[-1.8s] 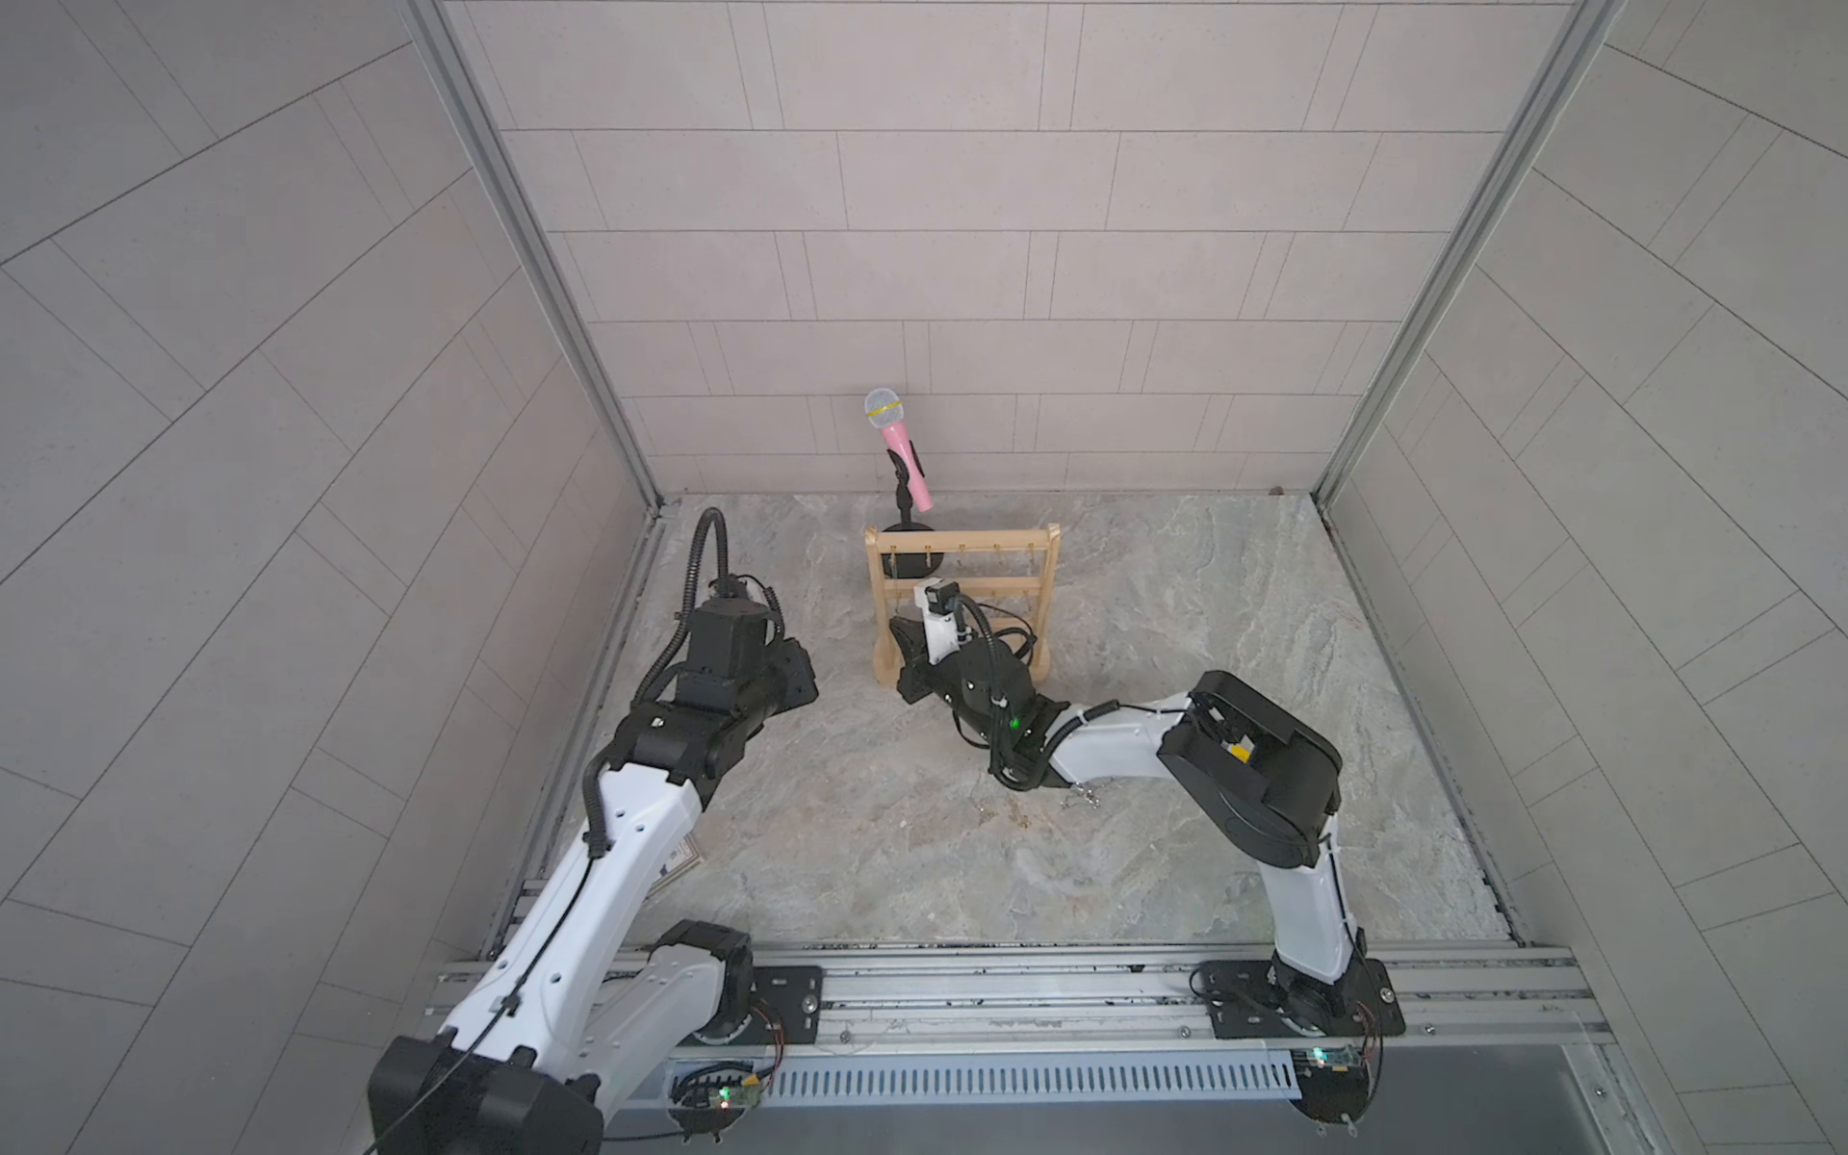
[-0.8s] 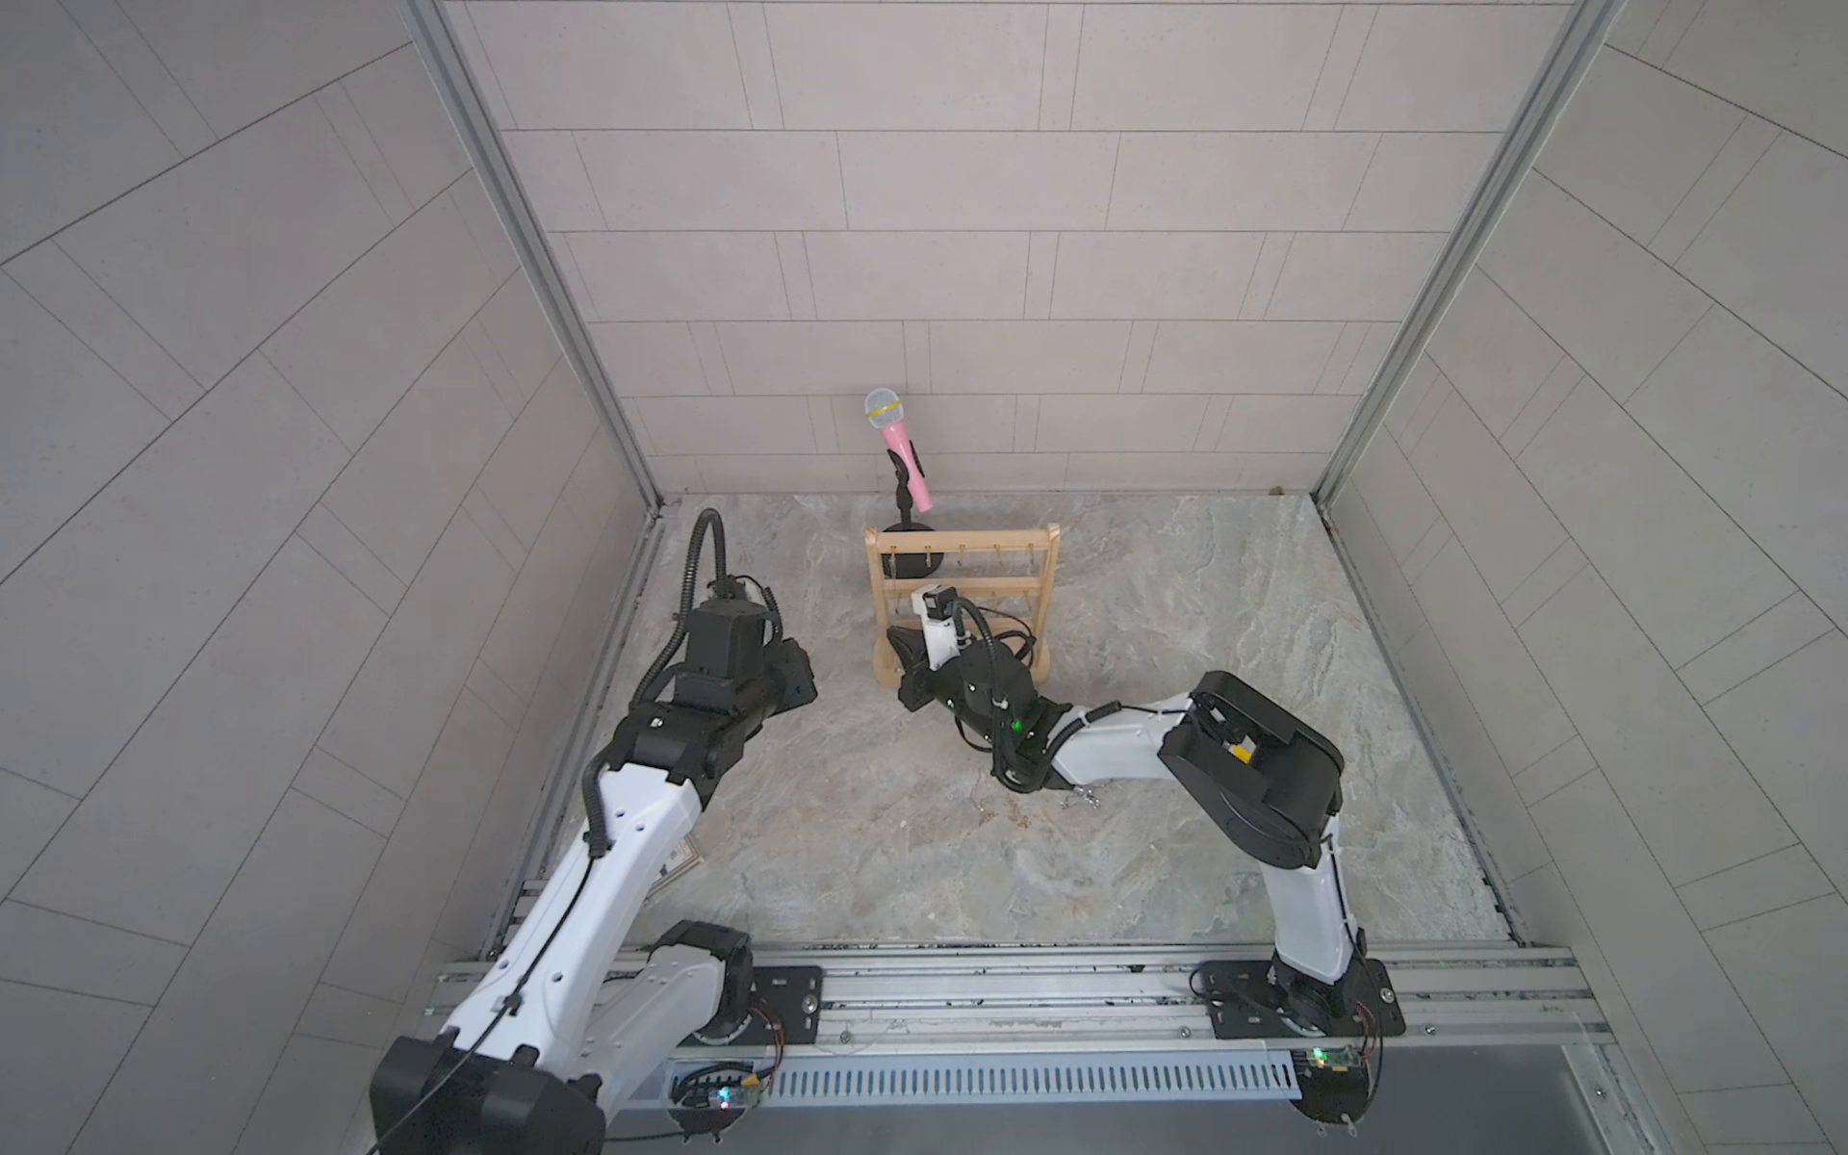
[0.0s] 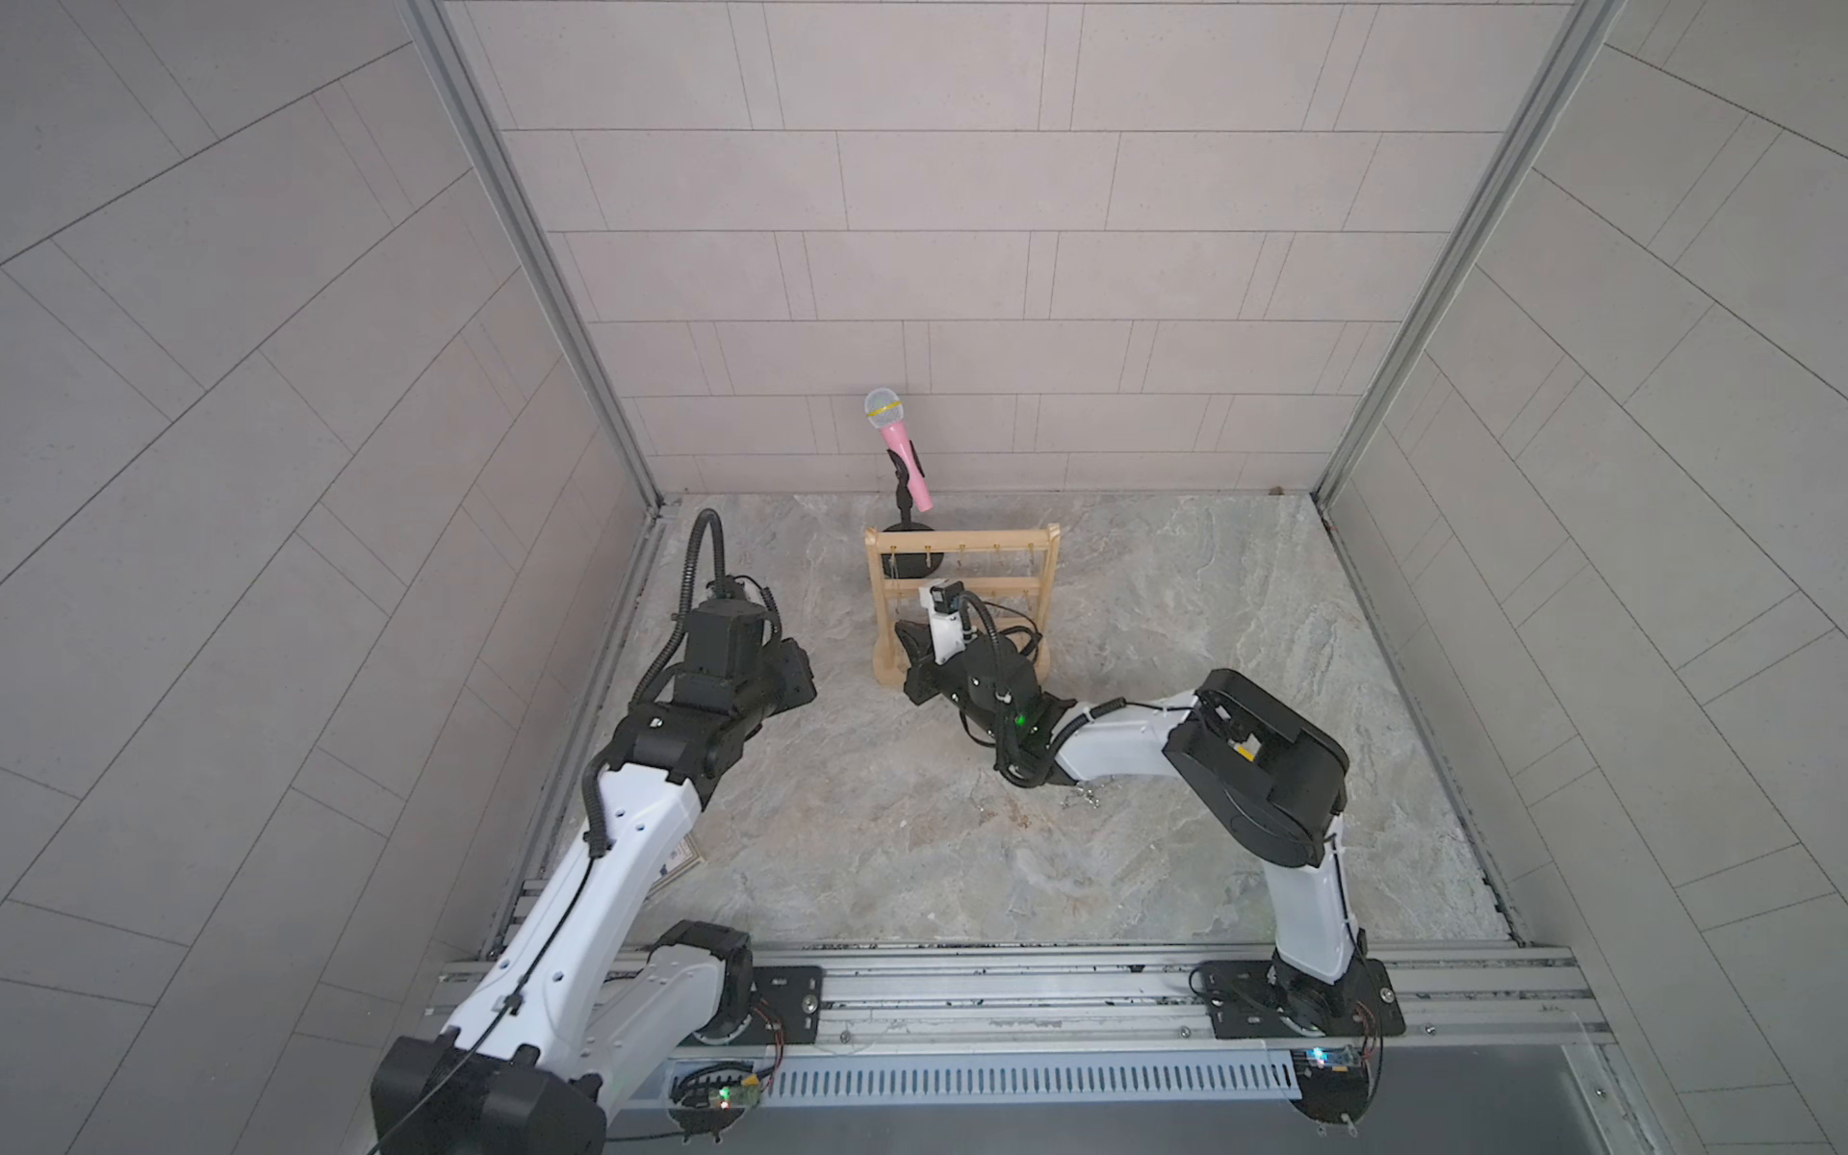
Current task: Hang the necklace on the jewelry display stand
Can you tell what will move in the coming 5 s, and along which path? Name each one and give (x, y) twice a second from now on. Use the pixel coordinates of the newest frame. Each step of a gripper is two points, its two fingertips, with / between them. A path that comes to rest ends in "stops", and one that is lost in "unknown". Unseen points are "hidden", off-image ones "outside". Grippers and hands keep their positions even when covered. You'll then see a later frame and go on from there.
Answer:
left gripper: (811, 684)/(803, 699) (811, 684)/(803, 699) (811, 684)/(803, 699) (811, 684)/(803, 699) (819, 687)/(810, 701) (858, 728)/(849, 746) (886, 756)/(878, 776) (886, 751)/(878, 771) (872, 748)/(863, 768) (885, 745)/(876, 765) (898, 743)/(890, 763)
right gripper: (895, 627)/(904, 621) (898, 627)/(907, 621) (901, 624)/(910, 618) (898, 629)/(913, 621) (924, 646)/(941, 638) (981, 740)/(997, 740) (1011, 807)/(1026, 815) (990, 803)/(1005, 814) (970, 817)/(985, 829) (975, 807)/(990, 818) (981, 796)/(995, 808)

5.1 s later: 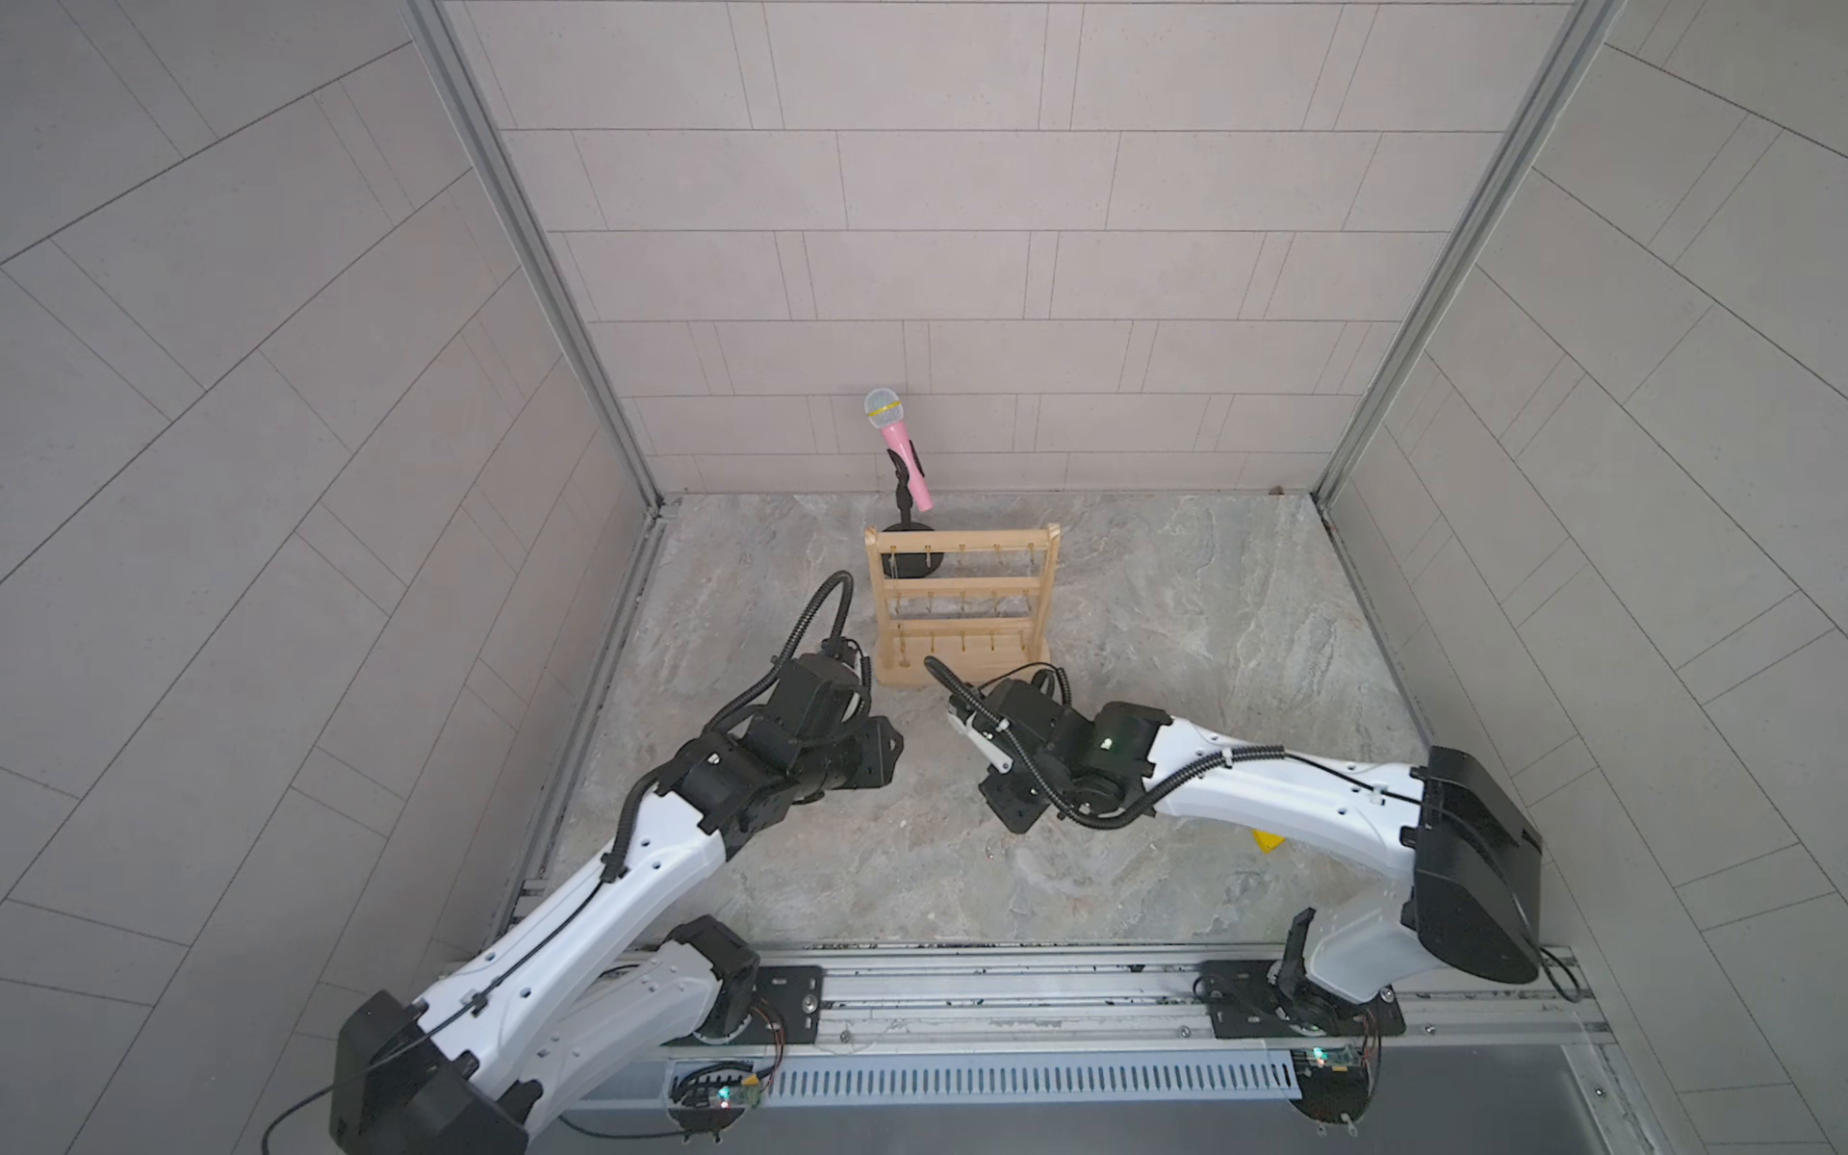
left gripper: (901, 742)/(892, 762) (921, 739)/(913, 759) (886, 728)/(878, 748) (878, 731)/(869, 751) (877, 732)/(869, 752) (886, 736)/(878, 757) (886, 736)/(877, 757) (884, 736)/(876, 757) (884, 735)/(875, 755) (913, 739)/(904, 759) (951, 749)/(942, 766)
right gripper: (982, 794)/(996, 806) (1005, 791)/(1019, 806) (993, 832)/(1008, 843) (979, 837)/(993, 849) (978, 833)/(993, 844) (990, 819)/(1004, 831) (999, 840)/(1013, 852) (999, 840)/(1013, 852) (996, 835)/(1010, 847) (993, 809)/(1006, 819) (1000, 776)/(1011, 784)

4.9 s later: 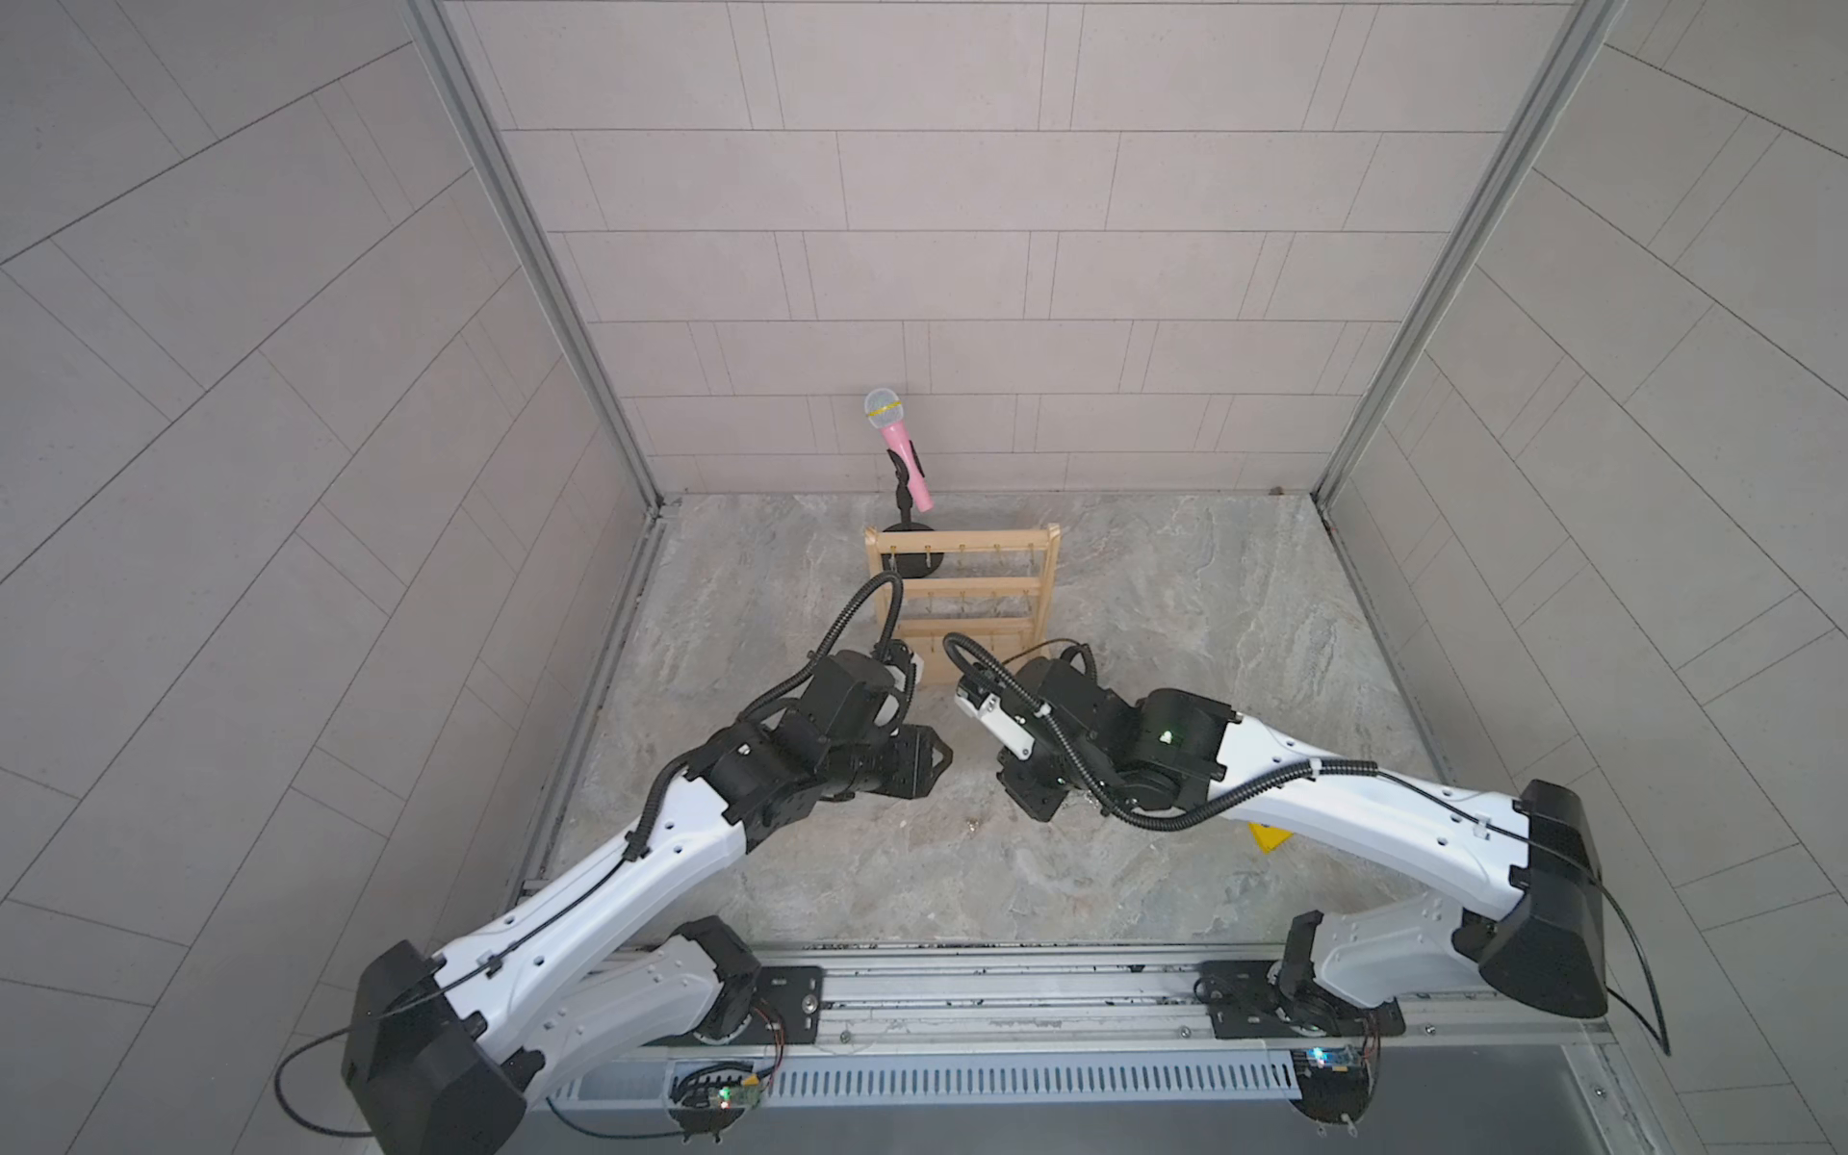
left gripper: (953, 751)/(944, 768) (944, 742)/(935, 759) (858, 731)/(849, 751) (850, 733)/(842, 752) (843, 735)/(834, 753) (839, 735)/(831, 752) (845, 729)/(840, 747) (849, 728)/(843, 745) (849, 728)/(843, 745) (865, 733)/(860, 750) (925, 753)/(920, 766)
right gripper: (999, 780)/(1011, 788) (1005, 759)/(1013, 768) (938, 811)/(950, 823) (950, 809)/(961, 821) (961, 807)/(973, 819) (971, 803)/(982, 814) (973, 791)/(985, 802) (970, 791)/(981, 803) (964, 804)/(972, 811) (966, 784)/(972, 789) (982, 748)/(986, 754)

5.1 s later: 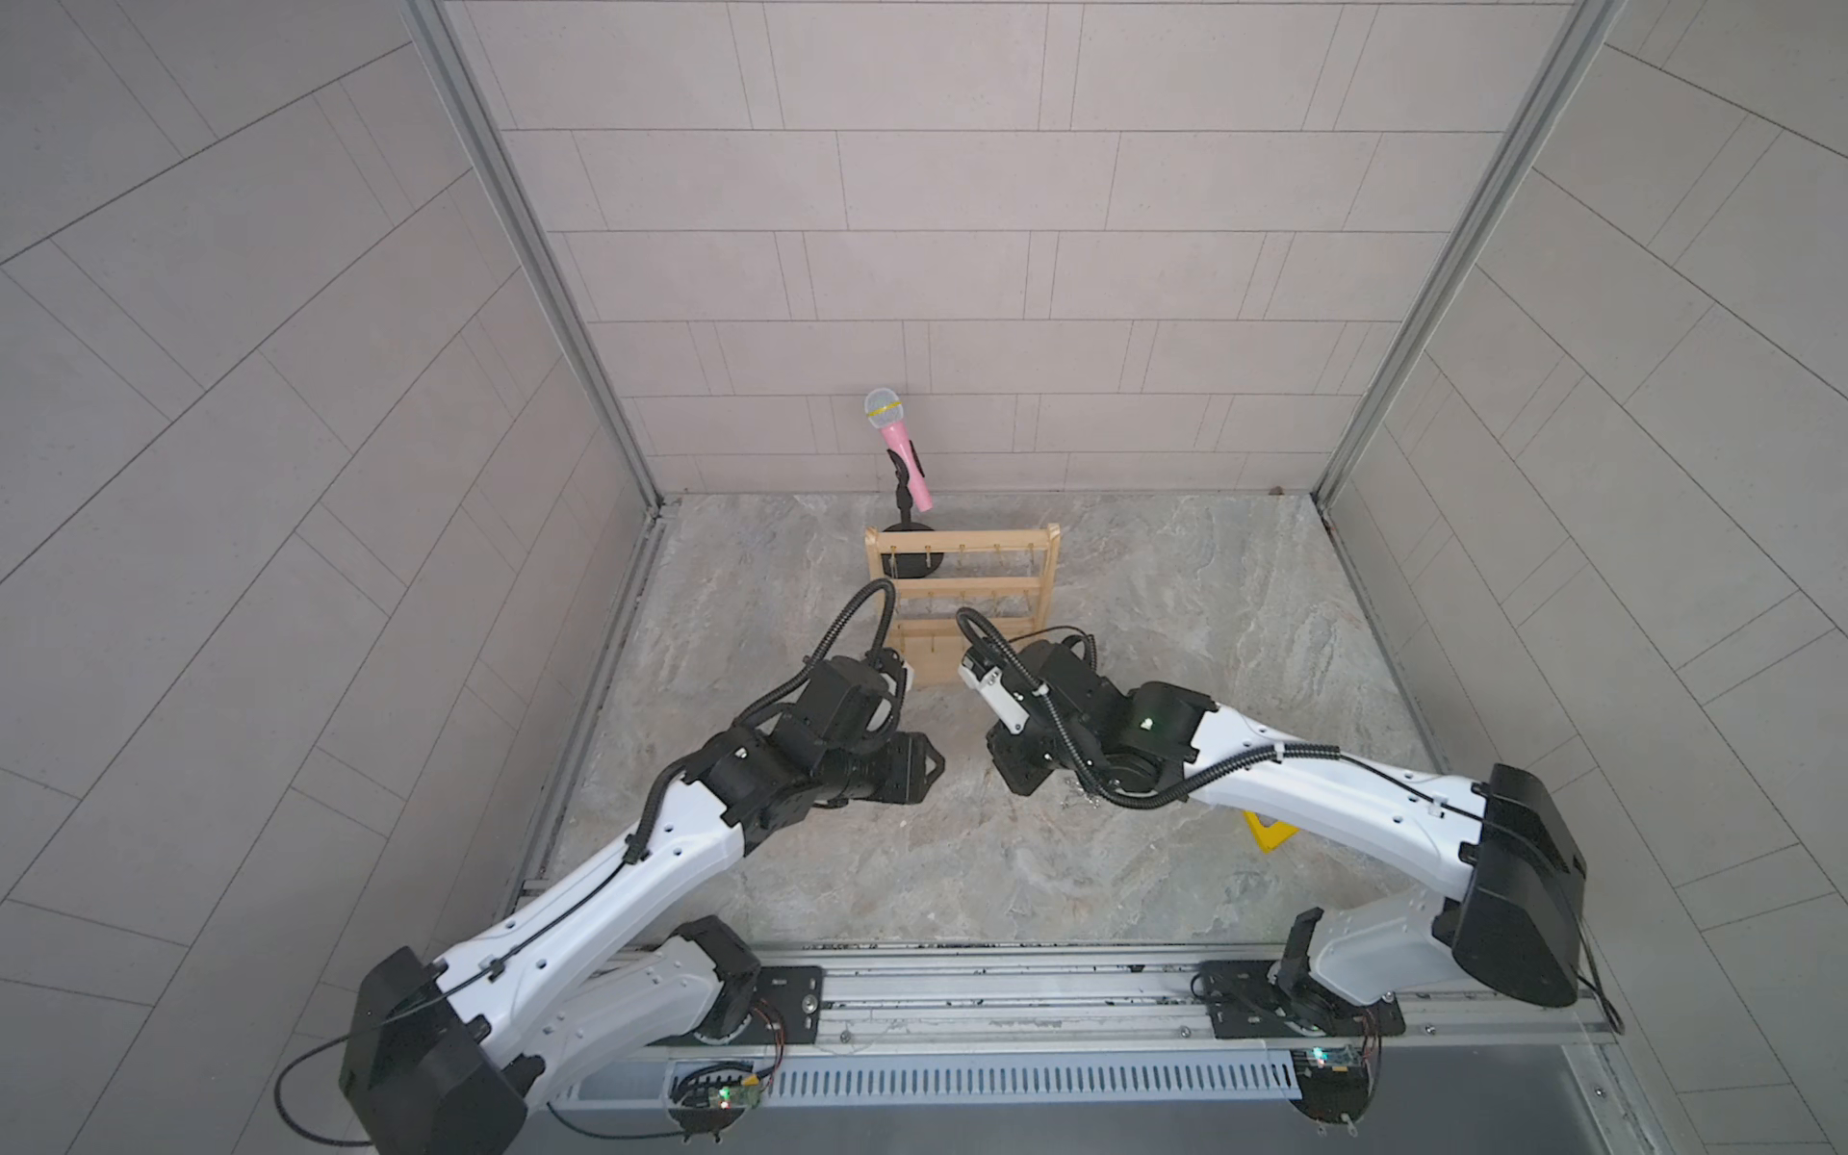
thin gold necklace: (996, 797) (1007, 776) (1004, 763) (991, 757) (983, 757) (977, 752) (974, 747) (975, 740) stops
left gripper: (944, 759)/(938, 771) (971, 753)/(967, 763) (985, 746)/(982, 754) (989, 744)/(987, 751) (984, 741)/(981, 749) stops
right gripper: (988, 739)/(990, 745) (998, 714)/(1001, 720) (995, 711)/(998, 717) (984, 722)/(987, 728) (980, 725)/(982, 731) (973, 721)/(973, 726) (968, 713)/(970, 719) (971, 702)/(974, 709) (971, 694)/(972, 703) stops

